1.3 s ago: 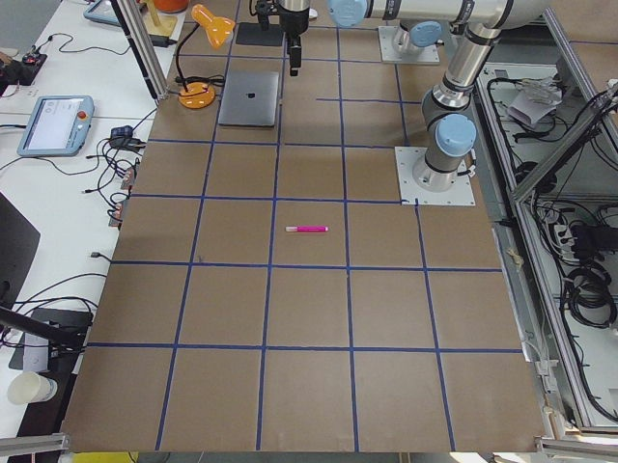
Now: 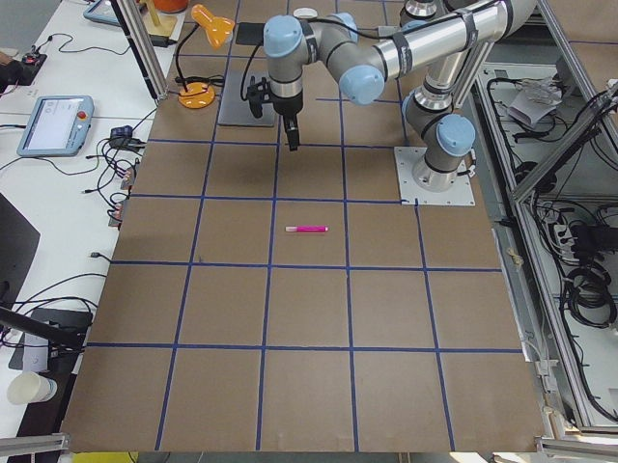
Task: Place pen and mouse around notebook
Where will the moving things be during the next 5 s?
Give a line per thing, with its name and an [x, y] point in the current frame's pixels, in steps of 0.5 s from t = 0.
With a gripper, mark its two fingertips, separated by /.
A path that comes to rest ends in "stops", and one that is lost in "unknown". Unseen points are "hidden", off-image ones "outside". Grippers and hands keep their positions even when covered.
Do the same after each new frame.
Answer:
pink pen: [307, 229] [307, 229] [307, 229] [307, 229] [308, 229] [305, 222] [295, 191] [286, 158] [281, 120] [288, 100] [294, 98]
white computer mouse: [305, 14] [305, 14] [305, 14] [305, 14] [305, 14] [302, 13] [286, 7] [273, 7] [265, 21] [265, 29] [265, 32]
right gripper: [293, 150]/[296, 144] [295, 196]/[297, 186] [298, 235]/[299, 223] [301, 233]/[301, 225] [302, 233]/[302, 227] [300, 227]/[300, 221] [293, 196]/[292, 190] [287, 162]/[285, 157] [283, 123]/[278, 120] [291, 103]/[285, 100] [297, 100]/[291, 98]
left gripper: outside outside [303, 8]/[302, 2] [305, 14]/[303, 6] [307, 18]/[305, 9] [305, 18]/[303, 10] [289, 13]/[287, 5] [276, 13]/[274, 5] [268, 27]/[266, 19] [266, 30]/[264, 21] [263, 24]/[261, 15]

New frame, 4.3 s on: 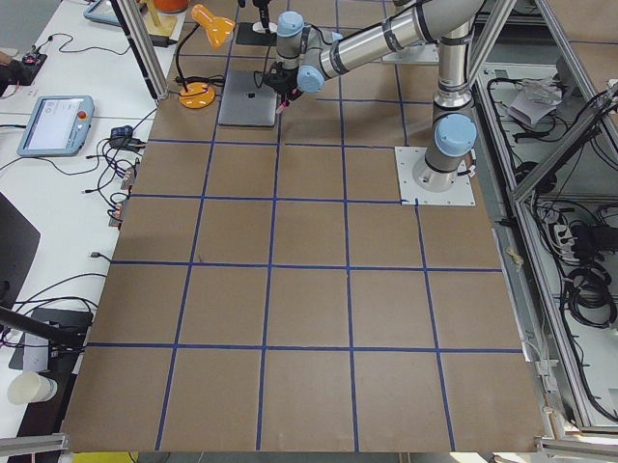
pink pen: [286, 101] [291, 99] [297, 97] stops
right gripper: [289, 104]/[283, 101] [294, 101]/[289, 99] [300, 98]/[294, 97] [305, 95]/[293, 93] [311, 92]/[292, 88] [316, 90]/[291, 82] [318, 89]/[291, 72] [313, 87]/[290, 66] [292, 83]/[284, 69] [281, 79]/[282, 71] [283, 78]/[285, 69]
left gripper: [267, 33]/[266, 24] [264, 27]/[262, 17] [262, 18]/[260, 9] outside outside outside outside outside outside outside outside

